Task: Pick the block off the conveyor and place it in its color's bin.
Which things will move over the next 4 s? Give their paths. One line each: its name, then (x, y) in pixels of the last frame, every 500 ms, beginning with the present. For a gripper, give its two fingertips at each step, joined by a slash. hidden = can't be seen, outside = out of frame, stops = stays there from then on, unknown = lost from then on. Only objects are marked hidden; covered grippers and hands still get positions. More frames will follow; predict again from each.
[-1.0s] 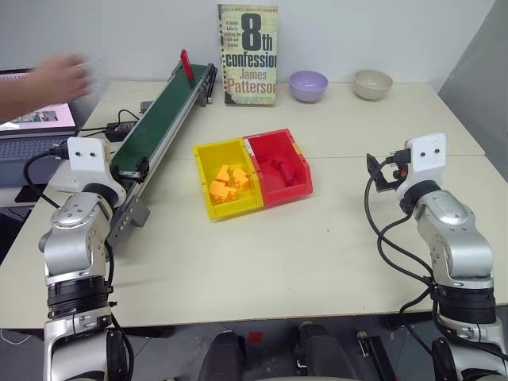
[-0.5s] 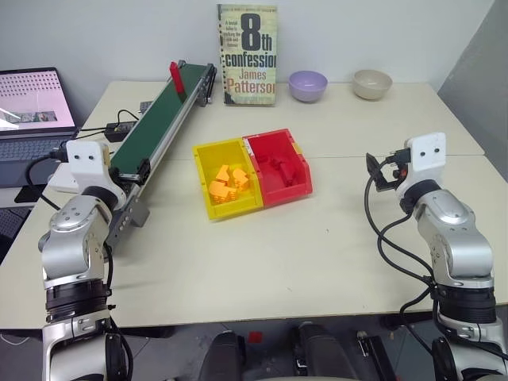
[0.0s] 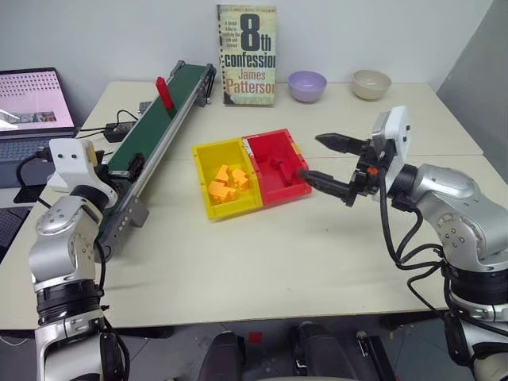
red block: (165, 94) (154, 109) (137, 129) (120, 151) (112, 167) (107, 170) (107, 167) (225, 125) (276, 145)
left gripper: (99, 152)/(140, 156) (99, 152)/(139, 156) (100, 153)/(138, 157) (106, 155)/(124, 156) (102, 165)/(122, 168) (99, 166)/(120, 168) (100, 162)/(118, 160) (233, 117)/(245, 125) (287, 140)/(294, 148)
right gripper: (298, 173)/(315, 137) (283, 185)/(297, 145) (283, 188)/(296, 148) (279, 190)/(293, 149) (281, 187)/(295, 147) (282, 186)/(296, 146) (284, 186)/(298, 145) (306, 181)/(333, 148) (316, 199)/(348, 176)

